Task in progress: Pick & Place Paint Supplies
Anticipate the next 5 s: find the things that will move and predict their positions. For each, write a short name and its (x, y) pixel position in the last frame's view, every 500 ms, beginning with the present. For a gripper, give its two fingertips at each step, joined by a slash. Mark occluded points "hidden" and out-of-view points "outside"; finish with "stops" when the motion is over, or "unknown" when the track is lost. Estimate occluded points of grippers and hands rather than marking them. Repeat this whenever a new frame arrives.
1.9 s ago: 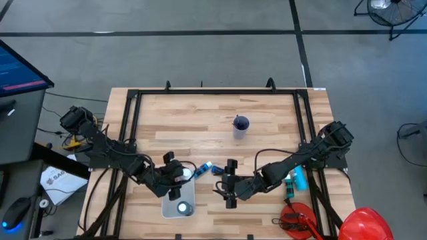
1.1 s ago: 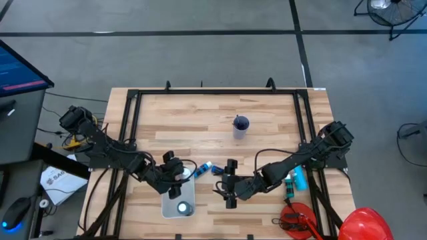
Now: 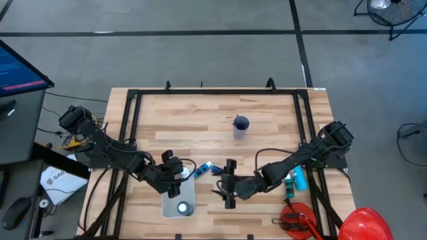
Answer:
robot's right gripper: (211, 190)/(212, 175) (197, 185)/(200, 172) (192, 179)/(195, 167) (191, 182)/(193, 169) (182, 186)/(185, 173) (182, 184)/(185, 172) (182, 184)/(186, 172) (185, 187)/(188, 174) (187, 185)/(190, 172) (187, 186)/(190, 172) (193, 182)/(197, 168)

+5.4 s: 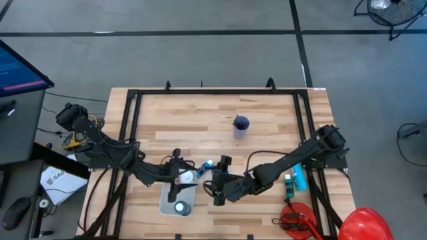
robot's left gripper: (198, 170)/(198, 184) (203, 168)/(202, 183) (204, 167)/(203, 182) (217, 159)/(216, 173) (217, 161)/(215, 175) (215, 165)/(212, 178) (224, 171)/(222, 184) (225, 164)/(223, 176) (225, 165)/(223, 177) stops
robot's right gripper: (203, 183)/(206, 169) (216, 175)/(220, 161) (216, 179)/(219, 165) (219, 182)/(221, 167) (225, 177)/(228, 163) (230, 174)/(232, 160) (230, 174)/(232, 160) (233, 171)/(237, 159) (234, 174)/(237, 162) (238, 174)/(241, 162) (241, 170)/(247, 161)

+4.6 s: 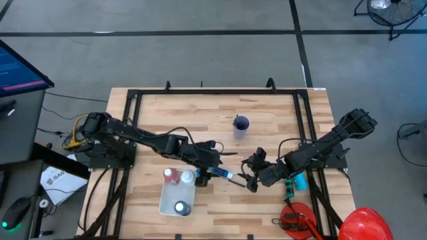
large turquoise paint bottle: (298, 175) (298, 175) (298, 175) (298, 175) (298, 175) (298, 175) (298, 175) (298, 173) (297, 172) (294, 168) (287, 166)
robot's right gripper: (238, 174)/(242, 162) (243, 169)/(249, 161) (252, 172)/(259, 164) (261, 172)/(270, 163) (280, 175)/(290, 167) (293, 180)/(305, 174) (295, 184)/(307, 179) (295, 186)/(307, 181) (294, 186)/(305, 182) (294, 183)/(301, 180) (288, 180)/(295, 175)

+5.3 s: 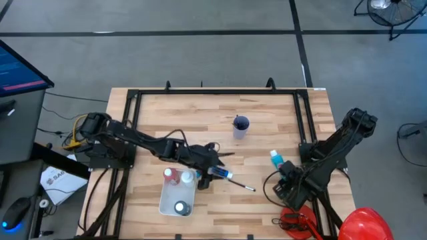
large turquoise paint bottle: (280, 167) (265, 169) (244, 171) (231, 174) (223, 178) (221, 172) (220, 174) (218, 177) (216, 178) stops
robot's left gripper: (224, 166)/(223, 178) (224, 163)/(222, 176) (221, 162)/(217, 175) (219, 171)/(213, 184) (221, 161)/(215, 181) (222, 162)/(215, 182) (223, 169)/(217, 185) stops
robot's right gripper: (280, 181)/(287, 175) (264, 183)/(269, 176) (239, 187)/(241, 177) (224, 188)/(227, 177) (219, 188)/(222, 177) (216, 182)/(219, 172) (218, 188)/(220, 178) (217, 192)/(219, 183) (215, 194)/(217, 184) (213, 191)/(215, 181) (212, 188)/(214, 178)

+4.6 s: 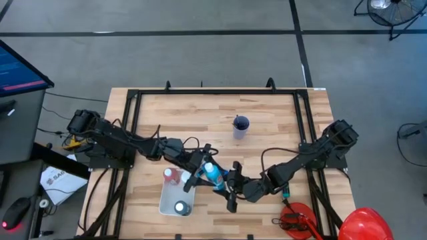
large turquoise paint bottle: (215, 177) (214, 177) (213, 178) (207, 179) (190, 182) (171, 187) (165, 190) (168, 193) (168, 189) stops
robot's left gripper: (223, 172)/(216, 187) (222, 173)/(217, 185) (222, 174)/(217, 184) (217, 174)/(214, 184) (199, 177)/(196, 188) (178, 179)/(178, 191) (172, 183)/(172, 194) (176, 186)/(176, 197) (173, 179)/(175, 189) stops
robot's right gripper: (213, 189)/(215, 180) (212, 188)/(214, 178) (212, 189)/(214, 177) (214, 192)/(218, 178) (217, 198)/(219, 183) stops

